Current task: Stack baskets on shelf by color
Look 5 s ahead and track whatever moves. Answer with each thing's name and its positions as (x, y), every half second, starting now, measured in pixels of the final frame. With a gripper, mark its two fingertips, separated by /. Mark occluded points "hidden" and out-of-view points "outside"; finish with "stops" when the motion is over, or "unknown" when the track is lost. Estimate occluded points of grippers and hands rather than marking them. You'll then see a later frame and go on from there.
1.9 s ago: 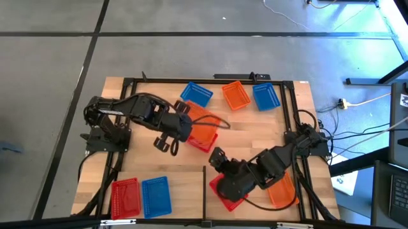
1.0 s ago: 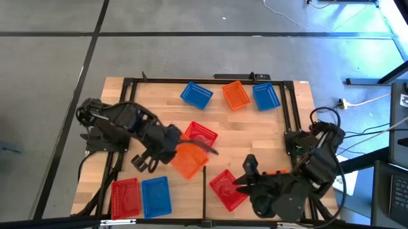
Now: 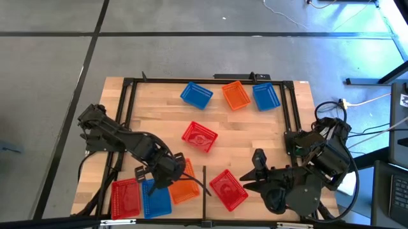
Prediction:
orange plastic basket: (182, 181) (187, 190) stops
robot's left gripper: (166, 175)/(166, 175) (172, 183)/(172, 183) (174, 184)/(174, 184) (174, 184)/(174, 184) (177, 184)/(175, 184) (182, 187)/(180, 188) (180, 168)/(178, 170) (172, 138)/(172, 140) (168, 134)/(169, 137) (168, 127)/(169, 130) (167, 125)/(168, 127)
robot's right gripper: (243, 186)/(240, 180) (243, 186)/(240, 180) (243, 186)/(240, 180) (243, 186)/(240, 180) (243, 186)/(240, 180) (243, 186)/(240, 180) (246, 151)/(247, 143) (245, 125)/(245, 119) (226, 140)/(223, 135) (219, 138)/(216, 134) (215, 143)/(212, 140)

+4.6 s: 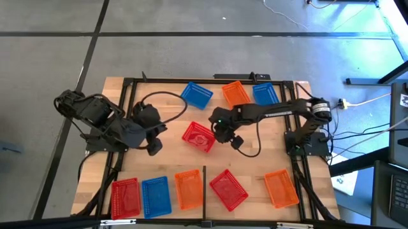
red plastic basket: (200, 137) (200, 137) (199, 132) (197, 127) (194, 125) (193, 125) (194, 125) (194, 125) (193, 126) (190, 131) (169, 133)
robot's left gripper: (167, 127)/(168, 129) (167, 125)/(168, 127) (166, 126)/(167, 129) (167, 124)/(168, 127) (171, 131)/(170, 135) (180, 129)/(178, 133) (183, 126)/(181, 130) (186, 130)/(185, 131) (185, 134)/(185, 134) (176, 138)/(176, 138) (157, 145)/(157, 145)
robot's right gripper: (218, 140)/(215, 136) (215, 144)/(211, 140) (212, 141)/(212, 141) (209, 136)/(209, 136) (206, 134)/(206, 134) (207, 134)/(207, 134) (207, 134)/(207, 134) (208, 134)/(208, 134) (208, 135)/(205, 131) (204, 146)/(201, 142) (211, 156)/(208, 151)

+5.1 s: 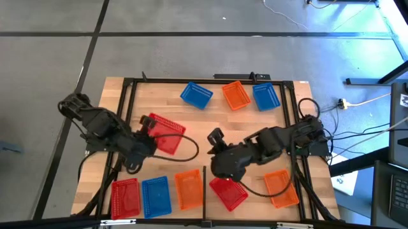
red plastic basket: (164, 134) (143, 158) (126, 181) (122, 191) (123, 195) (125, 197) stops
robot's left gripper: (154, 145)/(154, 145) (130, 170)/(130, 170) (104, 191)/(104, 191) (108, 197)/(108, 197) (108, 199)/(108, 199) (112, 197)/(112, 197) (113, 196)/(111, 196) (121, 187)/(119, 188) (126, 178)/(124, 179) (127, 171)/(125, 173) (140, 144)/(140, 146)
robot's right gripper: (211, 159)/(208, 154) (215, 168)/(212, 162) (210, 163)/(209, 156) (207, 163)/(206, 155) (207, 163)/(206, 155) (207, 163)/(206, 156) (207, 163)/(206, 156) (207, 163)/(206, 156) (207, 163)/(206, 156) (207, 159)/(207, 152) (221, 133)/(224, 128)

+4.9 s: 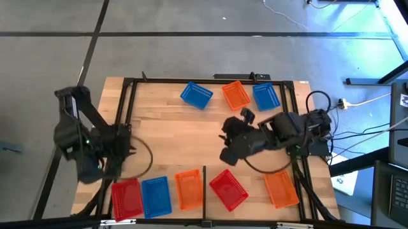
robot's left gripper: (137, 151)/(136, 153) (147, 118)/(148, 120) (154, 101)/(155, 102) (154, 100)/(156, 101) (161, 92)/(163, 93) (177, 85)/(179, 85) (179, 84)/(180, 85) (179, 86)/(181, 87) (179, 85)/(180, 85) (178, 85)/(181, 87) (181, 90)/(184, 91)
robot's right gripper: (219, 137)/(222, 131) (216, 108)/(217, 103) (219, 86)/(219, 82) (214, 97)/(212, 93) (214, 95)/(213, 91) (216, 80)/(215, 75) (215, 70)/(215, 65) stops

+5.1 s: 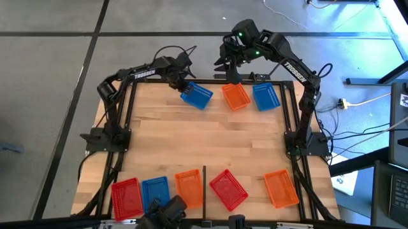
blue plastic basket: (196, 95) (197, 95) (197, 96) (194, 94) (187, 94) (181, 106) (171, 127) (162, 149) (154, 171) (150, 186) (153, 188)
robot's left gripper: (182, 90)/(184, 91) (183, 94)/(186, 95) (183, 96)/(183, 96) (183, 92)/(183, 92) (173, 84)/(173, 84) (165, 96)/(165, 96) (155, 114)/(155, 114) (143, 143)/(143, 143) (135, 162)/(135, 162) (137, 175)/(137, 175) (140, 177)/(140, 177)
robot's right gripper: (215, 70)/(215, 65) (215, 70)/(215, 65) (215, 70)/(215, 65) (215, 70)/(215, 65) (224, 64)/(224, 58) (239, 61)/(239, 55) (240, 66)/(239, 60) (244, 93)/(241, 87) (240, 102)/(237, 95) stops

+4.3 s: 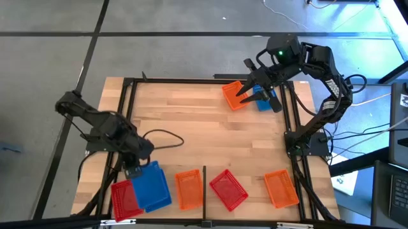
blue plastic basket: (149, 184) (152, 187) (155, 190) stops
orange plastic basket: (236, 95) (236, 95) (236, 95) (236, 95) (236, 95) (236, 95) (236, 95) (236, 95) (236, 95) (236, 94) (236, 87)
robot's left gripper: (134, 171)/(134, 171) (140, 177)/(140, 177) (142, 176)/(142, 178) (139, 177)/(140, 179) (156, 154)/(157, 156) (160, 147)/(161, 149) (160, 146)/(160, 148) (164, 138)/(165, 141) (165, 135)/(166, 137) (166, 131)/(167, 133) (165, 131)/(167, 133)
robot's right gripper: (240, 103)/(236, 97) (239, 102)/(236, 95) (239, 101)/(235, 95) (240, 103)/(237, 97) (243, 94)/(244, 89) (242, 132)/(243, 128) (251, 141)/(254, 138) (237, 107)/(241, 105) (227, 104)/(231, 103) (227, 106)/(230, 104) (231, 98)/(231, 98)

